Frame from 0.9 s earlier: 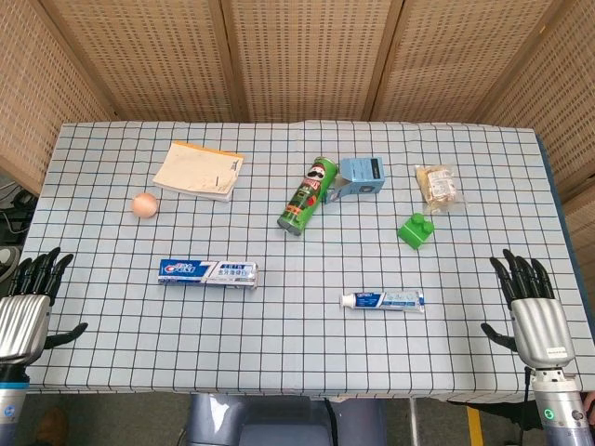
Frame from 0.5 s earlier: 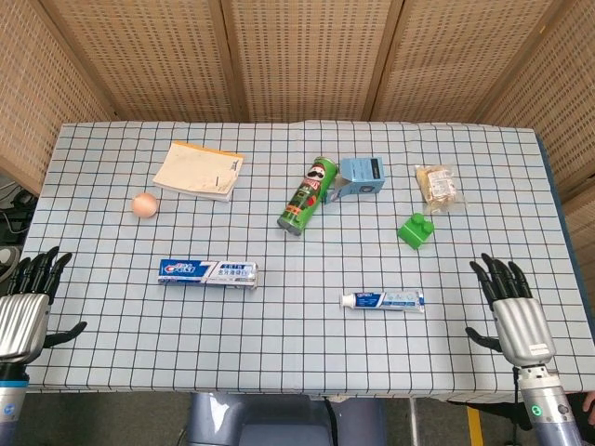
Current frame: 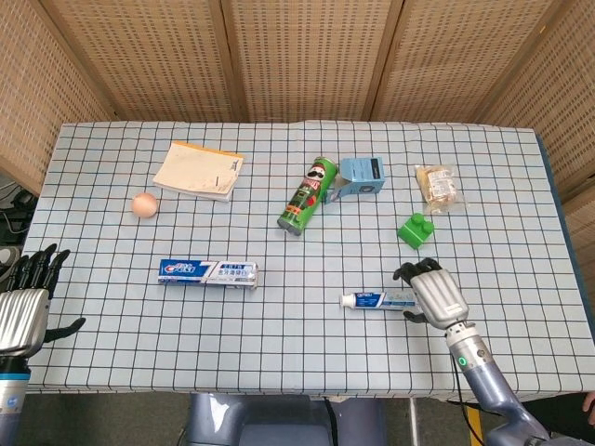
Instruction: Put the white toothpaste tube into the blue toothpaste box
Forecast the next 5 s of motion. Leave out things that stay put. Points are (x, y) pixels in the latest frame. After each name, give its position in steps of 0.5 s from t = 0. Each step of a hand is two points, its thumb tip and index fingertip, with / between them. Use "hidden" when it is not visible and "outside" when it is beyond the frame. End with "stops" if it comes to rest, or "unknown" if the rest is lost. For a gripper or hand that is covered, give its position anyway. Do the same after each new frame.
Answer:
white and blue toothpaste tube: (382, 301) (382, 301) (383, 299) (383, 301) (387, 298) (396, 290) (399, 286) (403, 284) (403, 266) (389, 247) (367, 245)
blue toothpaste box: (208, 273) (208, 273) (208, 273) (208, 273) (208, 273) (208, 273) (208, 273) (208, 272) (216, 263) (235, 259) (255, 257)
left robot hand: (85, 320)/(70, 250) (86, 319)/(73, 250) (87, 319)/(73, 250) (87, 318)/(73, 250) (94, 313)/(84, 245) (142, 296)/(150, 240) (191, 288)/(205, 248) (197, 285)/(203, 259) (206, 281)/(209, 251) (222, 280)/(227, 247) (242, 277)/(247, 244)
right robot hand: (404, 313)/(394, 278) (386, 314)/(376, 284) (393, 313)/(384, 287) (391, 310)/(385, 292) (396, 308)/(392, 291) (406, 299)/(403, 283) (410, 296)/(406, 281) (414, 295)/(410, 280) (416, 278)/(412, 262) (405, 257)/(398, 241) (386, 254)/(375, 237)

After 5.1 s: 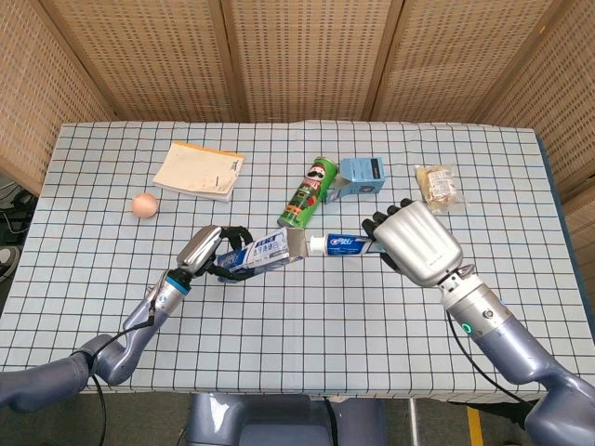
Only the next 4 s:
white and blue toothpaste tube: (363, 245) (353, 246) (335, 252) (332, 254) (310, 260) hidden hidden hidden hidden
blue toothpaste box: (258, 256) (265, 255) (277, 259) (297, 266) (307, 266) (284, 255) (231, 269) (231, 277) (232, 279)
left robot hand: (246, 276)/(250, 243) (258, 273)/(258, 242) (267, 278)/(271, 244) (285, 284)/(287, 252) (300, 286)/(297, 253) (272, 276)/(269, 242) (223, 282)/(223, 254) (221, 285)/(221, 243) (220, 282)/(219, 216)
right robot hand: (382, 255)/(371, 237) (370, 256)/(355, 234) (357, 260)/(342, 240) (332, 268)/(315, 251) (302, 274)/(258, 228) (391, 230)/(351, 154) (456, 248)/(446, 181) (455, 279)/(443, 217) (457, 283)/(446, 221)

